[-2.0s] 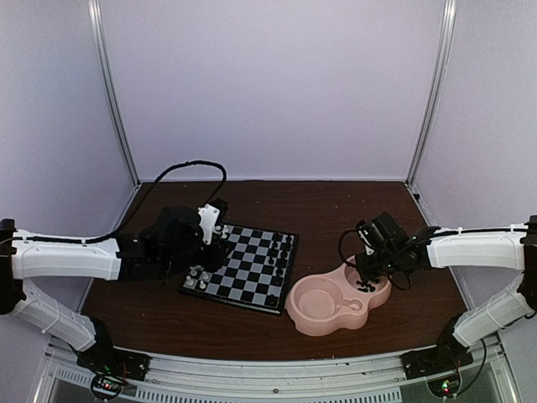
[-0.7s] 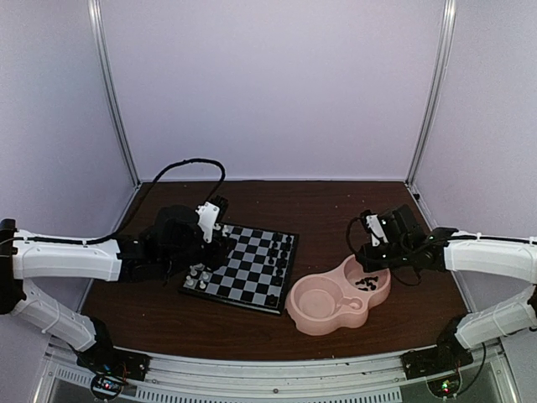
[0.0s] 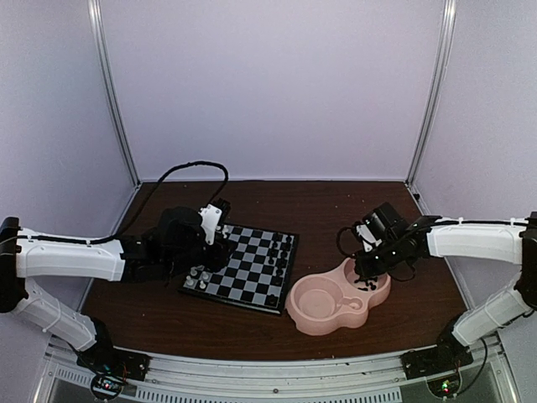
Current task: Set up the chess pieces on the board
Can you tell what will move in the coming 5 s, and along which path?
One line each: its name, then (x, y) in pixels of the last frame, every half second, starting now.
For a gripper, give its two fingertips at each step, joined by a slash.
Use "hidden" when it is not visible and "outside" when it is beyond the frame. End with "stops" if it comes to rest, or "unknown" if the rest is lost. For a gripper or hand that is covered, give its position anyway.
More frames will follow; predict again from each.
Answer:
left gripper: (233, 253)/(237, 245) (236, 255)/(240, 247) (237, 255)/(240, 248) (237, 255)/(240, 248) (237, 255)/(240, 248) (237, 255)/(240, 248) (237, 255)/(240, 248) (237, 255)/(240, 248) (227, 249)/(231, 241) (211, 245)/(215, 237) (203, 247)/(207, 239)
right gripper: (362, 280)/(357, 274) (367, 291)/(359, 287) (372, 291)/(363, 287) (367, 275)/(361, 272) (367, 280)/(360, 279) (358, 283)/(351, 280) (360, 285)/(355, 280) (360, 273)/(357, 269) (335, 263)/(332, 260) (274, 266)/(272, 263) (248, 276)/(245, 272)

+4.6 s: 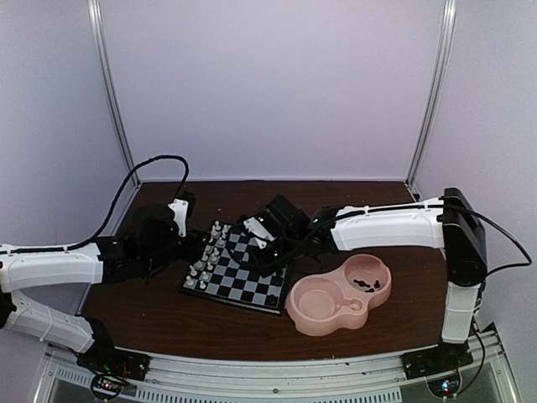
left gripper: (206, 244)/(210, 236) (202, 248)/(206, 240) (206, 251)/(212, 242) (221, 266)/(229, 257) (239, 287)/(247, 279) (245, 290)/(252, 283) (250, 291)/(257, 283) (251, 295)/(260, 287) (251, 298)/(261, 289) (247, 298)/(257, 290) (247, 298)/(254, 291)
right gripper: (254, 268)/(252, 264) (246, 279)/(243, 275) (252, 275)/(245, 267) (272, 265)/(268, 255) (298, 263)/(294, 253) (307, 259)/(302, 245) (308, 254)/(300, 234) stops

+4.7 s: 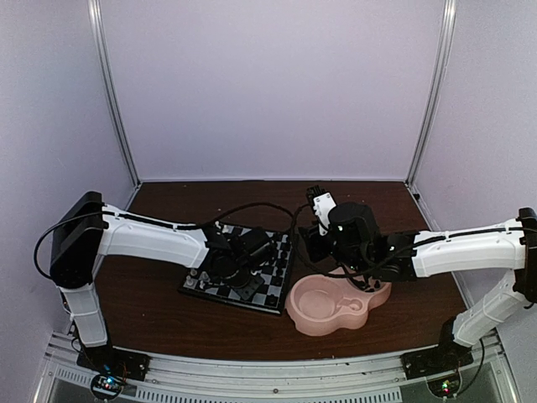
left gripper: (247, 298)/(256, 290) (247, 298)/(253, 292) (248, 297)/(251, 294) (242, 294)/(246, 291) (238, 286)/(241, 283) (242, 275)/(243, 272) (245, 268)/(246, 265) (248, 269)/(248, 265) (248, 269)/(248, 265) (247, 270)/(248, 264) (230, 267)/(235, 257)
right gripper: (308, 254)/(300, 234) (308, 254)/(300, 234) (310, 254)/(302, 234) (309, 255)/(300, 235) (298, 258)/(290, 241) (273, 262)/(269, 250) (256, 266)/(254, 257) (253, 268)/(252, 259) (250, 268)/(250, 261) (249, 268)/(249, 264) (255, 263)/(254, 260)

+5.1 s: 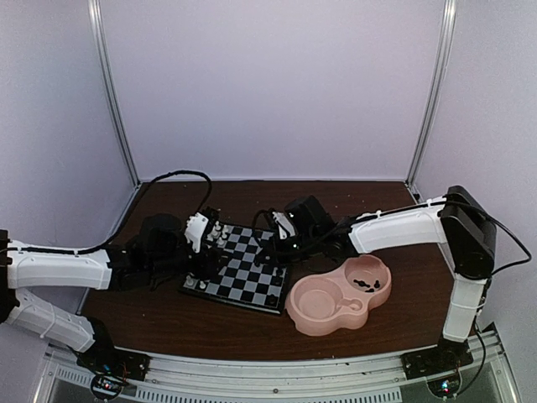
black chess piece: (257, 261) hidden hidden hidden hidden hidden hidden (268, 269) stops
left gripper: (224, 264)/(231, 255) (213, 260)/(221, 250) (211, 259)/(218, 249) (211, 259)/(218, 249) (211, 260)/(218, 250) (211, 262)/(218, 252) (211, 263)/(218, 253) (211, 263)/(218, 253) (209, 265)/(217, 254) stops
right gripper: (258, 262)/(256, 259) (261, 269)/(258, 266) (267, 278)/(263, 275) (268, 280)/(264, 278) (268, 280)/(264, 278) (268, 280)/(263, 277) (268, 280)/(261, 275) (278, 268)/(271, 262) (337, 276)/(330, 270) (366, 283)/(359, 277) (358, 283)/(351, 278)

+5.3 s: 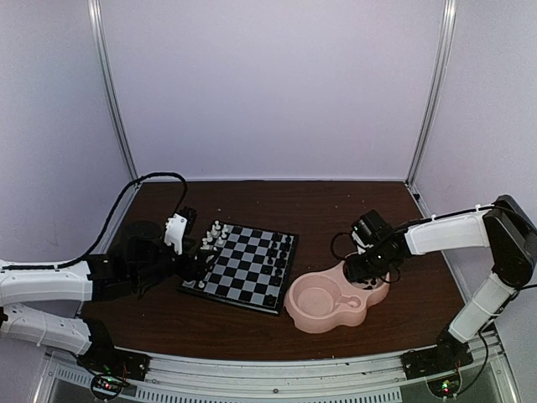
right gripper: (354, 282)/(347, 276) (362, 278)/(356, 272) (363, 272)/(357, 265) (363, 284)/(356, 280) (366, 291)/(358, 287) (371, 288)/(363, 284) (371, 281)/(364, 277) (369, 286)/(362, 283) (367, 291)/(360, 288) (365, 292)/(359, 290) (365, 285)/(359, 281)

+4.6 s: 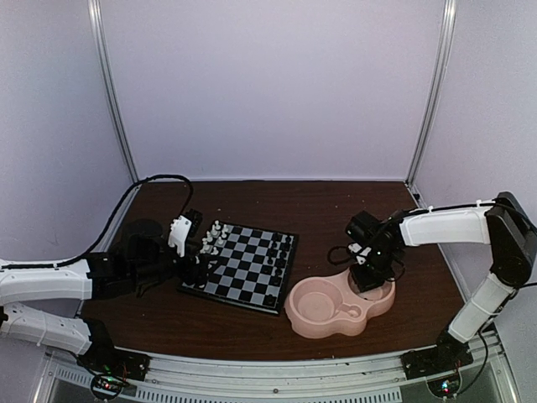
left gripper: (210, 269)/(218, 257) (210, 265)/(218, 253) (210, 261)/(219, 249) (223, 243)/(231, 231) (242, 224)/(248, 212) (249, 221)/(256, 209) (250, 224)/(257, 212) (251, 226)/(258, 214) (241, 235)/(249, 223) (211, 246)/(220, 233) (197, 254)/(206, 242)
right gripper: (365, 291)/(359, 289) (366, 282)/(359, 278) (366, 273)/(360, 267) (366, 273)/(359, 265) (367, 282)/(360, 278) (367, 287)/(362, 285) (366, 280)/(362, 277) (365, 274)/(361, 270) (329, 275)/(325, 271) (254, 274)/(250, 270) (243, 282)/(239, 278)

